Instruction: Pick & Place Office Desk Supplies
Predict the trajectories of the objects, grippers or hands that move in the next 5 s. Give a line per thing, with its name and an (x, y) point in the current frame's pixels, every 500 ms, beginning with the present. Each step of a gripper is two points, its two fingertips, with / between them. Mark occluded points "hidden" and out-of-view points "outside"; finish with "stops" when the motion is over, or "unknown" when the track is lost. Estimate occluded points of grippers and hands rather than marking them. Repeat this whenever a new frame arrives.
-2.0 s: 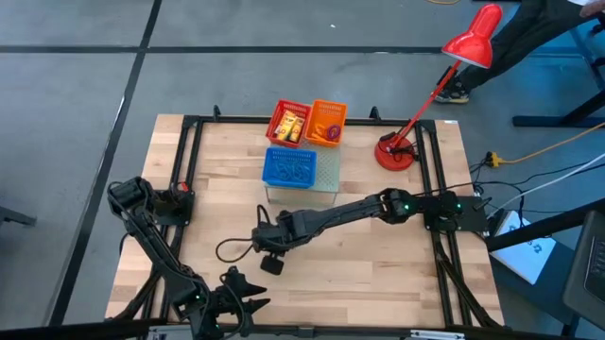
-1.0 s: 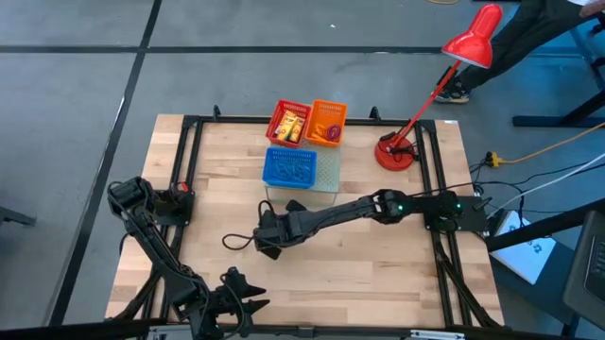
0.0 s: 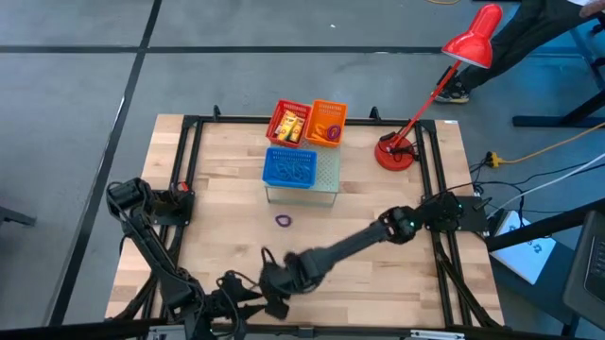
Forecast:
purple coiled loop: (284, 221) hidden hidden hidden hidden hidden hidden hidden (294, 230) hidden hidden
robot's left gripper: (266, 294)/(269, 304) (267, 295)/(270, 304) (246, 291)/(248, 297) (233, 296)/(236, 303) (238, 293)/(241, 299) (239, 295)/(242, 301) (238, 298)/(242, 304) (238, 298)/(242, 304) (239, 297)/(243, 303) (244, 290)/(247, 296) (253, 283)/(256, 290)
robot's right gripper: (275, 288)/(275, 288) (273, 231)/(273, 231) (276, 226)/(276, 226) (273, 213)/(273, 213) (273, 220)/(273, 220) (270, 220)/(270, 220) (276, 210)/(276, 210) (281, 217)/(281, 217) (294, 261)/(294, 261) (290, 271)/(293, 267) (287, 223)/(287, 222)

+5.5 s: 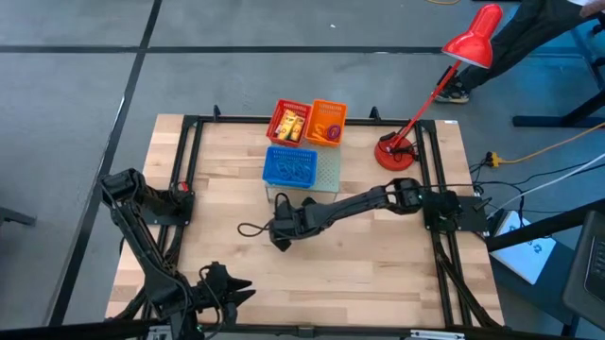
robot's right gripper: (290, 222)/(290, 222) (291, 242)/(291, 242) (290, 278)/(290, 278) (282, 268)/(286, 263) (301, 270)/(306, 265) (299, 269)/(304, 265) (306, 268)/(309, 265) (307, 262)/(307, 262) (294, 251)/(294, 251) (294, 191)/(294, 191) (315, 134)/(315, 134)

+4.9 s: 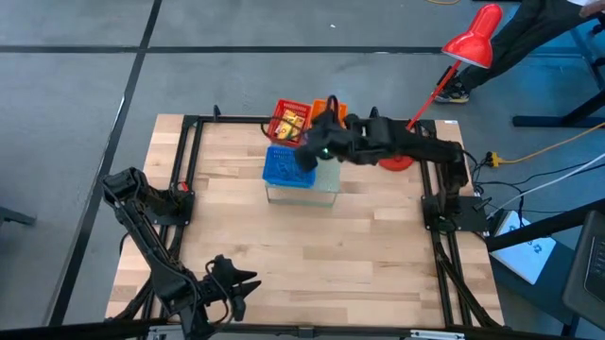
robot's left gripper: (258, 274)/(262, 281) (259, 273)/(263, 279) (259, 272)/(263, 279) (260, 271)/(264, 278) (264, 266)/(268, 272) (266, 246)/(268, 255) (161, 188)/(144, 196) (135, 224)/(119, 234) (181, 215)/(171, 224) (202, 217)/(195, 225) (227, 222)/(224, 231)
robot's right gripper: (312, 138)/(312, 138) (318, 119)/(318, 119) (321, 115)/(321, 115) (322, 123)/(325, 121) (331, 112)/(342, 107) (358, 150)/(361, 137) (399, 202)/(396, 185) (427, 222)/(419, 205) (445, 202)/(436, 189) (434, 216)/(425, 205) (408, 247)/(401, 237)

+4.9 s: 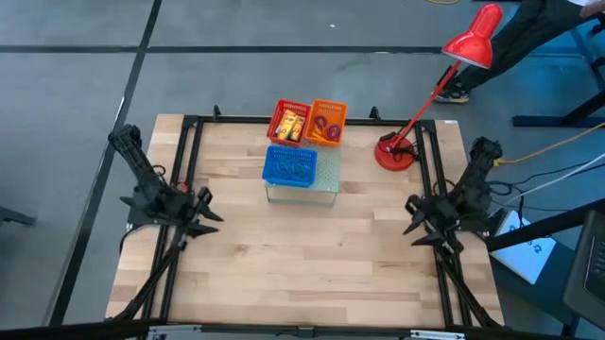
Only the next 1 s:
robot's left gripper: (223, 224)/(218, 232) (231, 215)/(230, 224) (231, 216)/(230, 224)
robot's right gripper: (412, 243)/(404, 233) (408, 249)/(400, 240) (400, 239)/(393, 230)

